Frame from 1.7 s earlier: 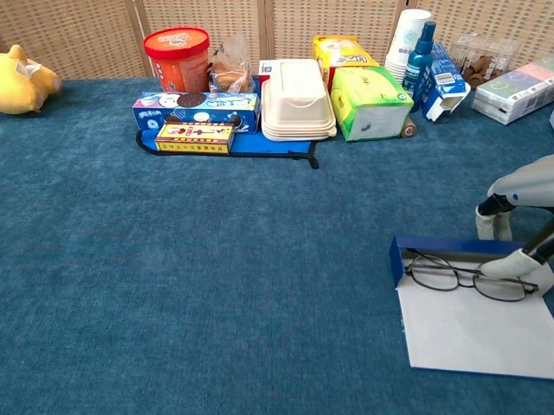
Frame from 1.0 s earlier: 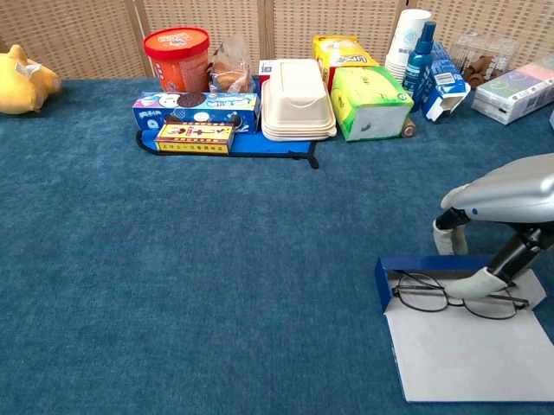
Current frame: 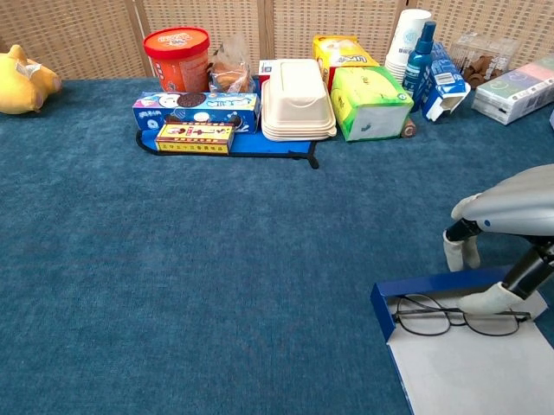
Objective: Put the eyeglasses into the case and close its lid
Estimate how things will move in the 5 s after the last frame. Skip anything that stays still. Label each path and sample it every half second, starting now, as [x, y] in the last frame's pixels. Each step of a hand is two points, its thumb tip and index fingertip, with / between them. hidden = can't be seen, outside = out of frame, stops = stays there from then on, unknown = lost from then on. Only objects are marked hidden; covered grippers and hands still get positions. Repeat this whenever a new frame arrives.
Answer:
blue glasses case: [470, 342] [476, 352] [475, 364] [475, 373] [473, 378] stops
black-framed eyeglasses: [460, 316] [466, 327] [465, 340] [465, 349] [466, 355] stops
five-fingered robot hand: [460, 303]/[456, 271] [473, 318]/[468, 281] [472, 335]/[467, 295] [473, 346]/[467, 303] [466, 347]/[456, 303] [473, 295]/[462, 258] [503, 267]/[469, 211] [544, 274]/[486, 184] [552, 284]/[509, 184] [552, 311]/[522, 207] [552, 350]/[529, 245]

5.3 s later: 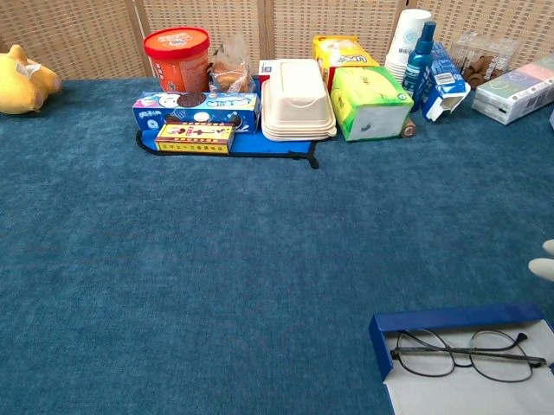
blue glasses case: [473, 378] [473, 378] [473, 378] [473, 378] [473, 378] [473, 378] [473, 378] [471, 376] [467, 373] [454, 360] [445, 347]
black-framed eyeglasses: [466, 355] [466, 355] [466, 355] [466, 355] [466, 355] [466, 355] [466, 355] [464, 354] [461, 350] [448, 336] [437, 325]
five-fingered robot hand: [552, 372]/[531, 265] outside outside [552, 413]/[531, 354] [552, 413]/[506, 358] [541, 413]/[487, 357] [531, 413]/[478, 352] [526, 413]/[473, 346] [522, 413]/[472, 330] [506, 413]/[453, 304] [496, 413]/[441, 293]

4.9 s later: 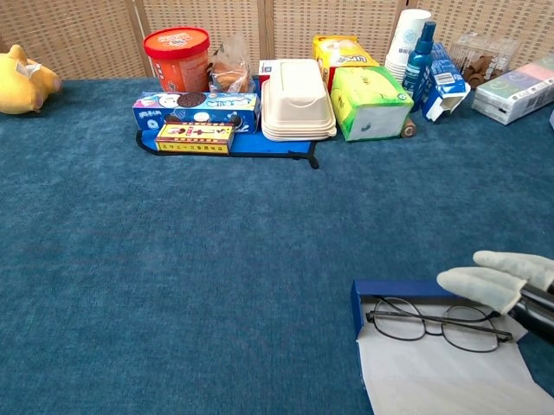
blue glasses case: [445, 348] [445, 342] [444, 337] [443, 333] [443, 330] [443, 327] [439, 313] [430, 290] [430, 276] [428, 276] [424, 275]
black-framed eyeglasses: [437, 325] [437, 325] [437, 325] [437, 325] [437, 325] [436, 323] [431, 313] [425, 291] hidden hidden hidden
five-fingered robot hand: [498, 413]/[439, 278] [491, 411]/[448, 331] [483, 400]/[453, 343] [472, 390]/[461, 358] [465, 384]/[468, 365] [461, 374]/[475, 360] [450, 348]/[468, 334] [437, 298]/[454, 280] [428, 271]/[441, 252] [423, 262]/[401, 229] [424, 251]/[390, 208]

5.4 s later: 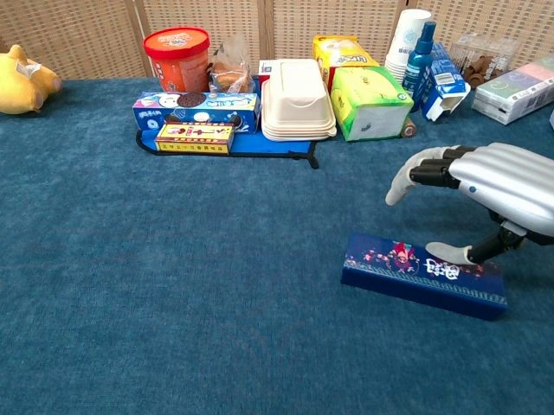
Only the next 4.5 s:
blue glasses case: [423, 276] [423, 276] [423, 276] [425, 267] [428, 247] [428, 228] [413, 195] [401, 202] stops
five-fingered robot hand: [428, 247]/[390, 202] [415, 269]/[364, 214] [410, 297]/[342, 212] [419, 291]/[358, 219] [426, 268]/[380, 219] [422, 246]/[382, 202] [408, 209]/[371, 170] [405, 208]/[357, 153] [433, 182]/[384, 115] [527, 137]/[487, 76]

